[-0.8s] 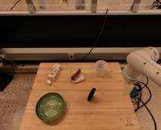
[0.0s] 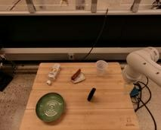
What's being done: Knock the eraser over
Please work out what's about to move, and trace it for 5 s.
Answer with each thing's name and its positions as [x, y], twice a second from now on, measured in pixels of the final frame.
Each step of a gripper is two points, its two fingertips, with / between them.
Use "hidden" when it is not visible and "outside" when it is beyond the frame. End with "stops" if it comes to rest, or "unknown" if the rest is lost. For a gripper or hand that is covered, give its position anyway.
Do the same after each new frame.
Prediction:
robot's right gripper: [125, 95]/[121, 76] [125, 95]/[121, 76] [123, 97]/[118, 78] [120, 99]/[115, 81] [118, 99]/[112, 82] [116, 100]/[111, 83] [115, 100]/[110, 84] [113, 97]/[110, 88] [109, 94]/[108, 92] [104, 94]/[104, 93] [101, 94]/[100, 93]

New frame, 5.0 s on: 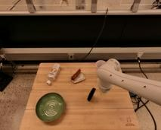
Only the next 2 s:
black eraser: [92, 95] [91, 94] [90, 94] [89, 93] [84, 93]
robot's right gripper: [101, 94]/[100, 93] [97, 94]/[97, 93] [96, 94]/[95, 93] [94, 94]/[94, 93] [93, 93]/[92, 92]

